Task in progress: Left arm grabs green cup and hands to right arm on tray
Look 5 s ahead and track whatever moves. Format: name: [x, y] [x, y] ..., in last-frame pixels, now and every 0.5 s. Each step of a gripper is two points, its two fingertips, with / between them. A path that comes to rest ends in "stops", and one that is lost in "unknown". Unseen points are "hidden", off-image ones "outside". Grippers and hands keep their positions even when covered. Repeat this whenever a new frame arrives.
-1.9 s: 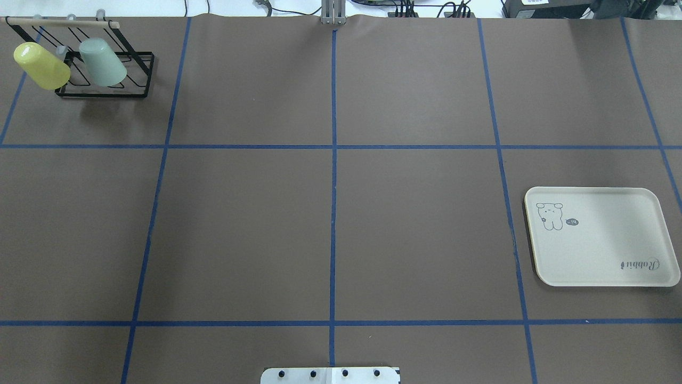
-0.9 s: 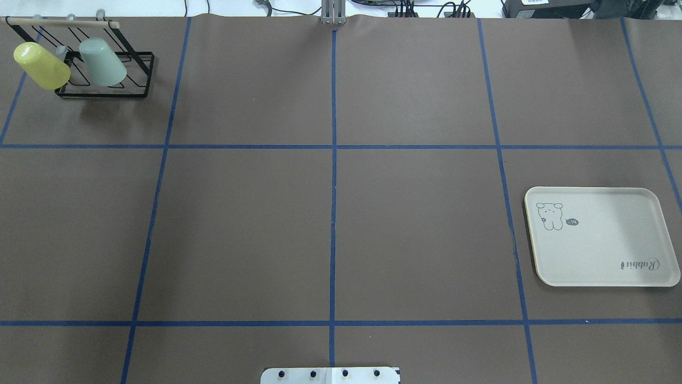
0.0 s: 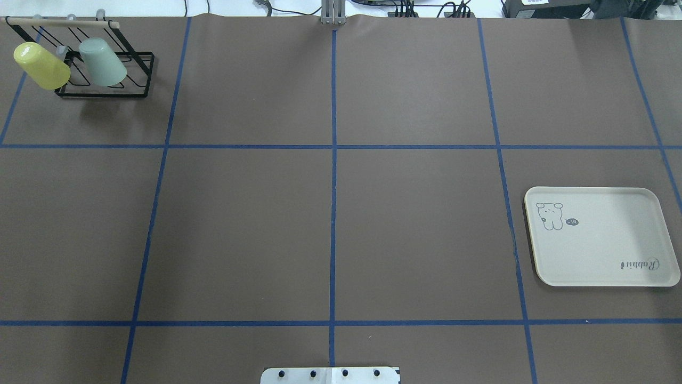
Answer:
robot's left gripper: outside outside outside outside outside/[6, 120] [43, 80]/[88, 84] [69, 70]/[111, 75] [77, 67]/[118, 71] [77, 66]/[117, 70] [77, 61]/[117, 63] [70, 49]/[110, 53]

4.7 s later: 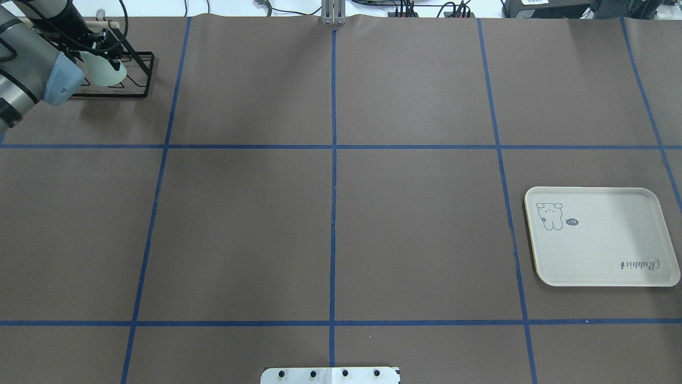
pale green cup: [102, 62] [100, 63] [98, 63] [98, 62] [92, 54] [84, 42] [140, 66] [262, 90] [302, 88] [302, 78] [303, 68]
robot's left gripper: [76, 50]/[117, 53] [68, 51]/[108, 55] [73, 49]/[112, 51] [78, 50]/[109, 52] [72, 39]/[102, 41] [43, 19]/[79, 20] [120, 59]/[155, 50] [241, 96]/[271, 74] [310, 82]/[323, 43] [313, 71]/[316, 27] [285, 90]/[282, 46]
robot's right gripper: outside outside outside outside outside outside [680, 164]/outside [577, 129]/[609, 135] [491, 117]/[517, 139] [435, 107]/[458, 137] [391, 96]/[415, 134]

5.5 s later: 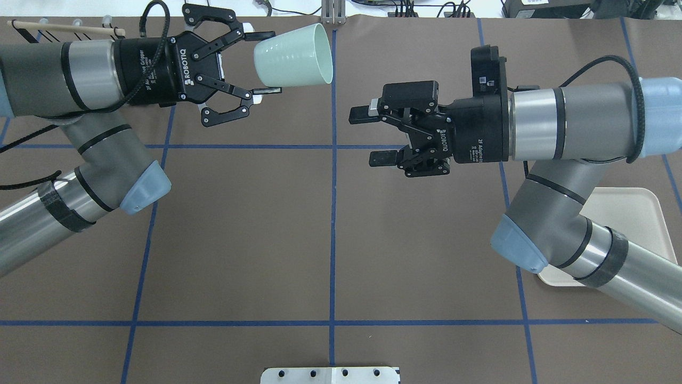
pale green cup: [294, 57] [276, 66] [278, 70] [290, 82] [300, 87] [311, 88] [319, 95] [329, 100] [346, 102] [409, 119] [473, 150]
robot's left gripper: [280, 88]/[275, 40] [261, 97]/[254, 50] [268, 103]/[261, 54] [278, 114]/[272, 66] [288, 120]/[283, 71] [300, 122]/[296, 73] [307, 127]/[303, 79] [314, 133]/[310, 81] [299, 145]/[294, 73] [255, 121]/[250, 50] [211, 101]/[221, 40]
robot's right gripper: [350, 117]/[368, 158] [348, 112]/[363, 153] [344, 99]/[358, 141] [342, 95]/[356, 138] [341, 95]/[354, 137] [337, 94]/[349, 135] [335, 103]/[342, 128] [340, 115]/[341, 121] [351, 118]/[352, 121] [419, 135]/[419, 137] [496, 167]/[496, 167]

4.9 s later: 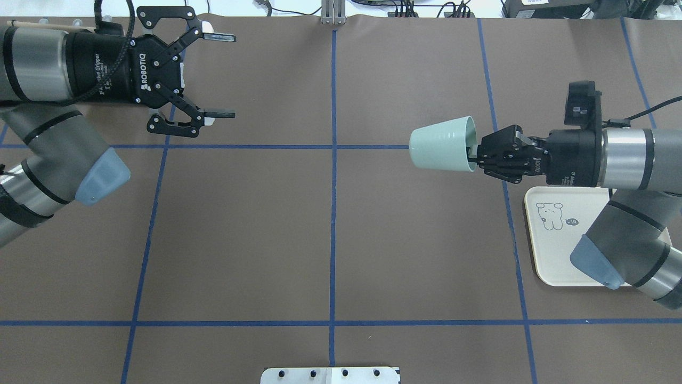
pale green cup: [443, 145] [557, 164] [588, 176] [623, 207] [629, 226] [626, 231] stops
robot's left gripper: [221, 106]/[228, 42] [196, 88]/[210, 31] [189, 82]/[209, 28] [186, 82]/[208, 29] [186, 82]/[209, 29] [187, 82]/[210, 29] [188, 81]/[211, 28] [163, 75]/[188, 26] [54, 87]/[89, 67] outside outside
robot's right gripper: [473, 163]/[473, 163] [565, 169]/[565, 169] [604, 188]/[605, 188] [639, 217]/[640, 217] [634, 228]/[636, 228] [630, 233]/[632, 233] [626, 225]/[648, 226] [655, 203]/outside outside outside outside

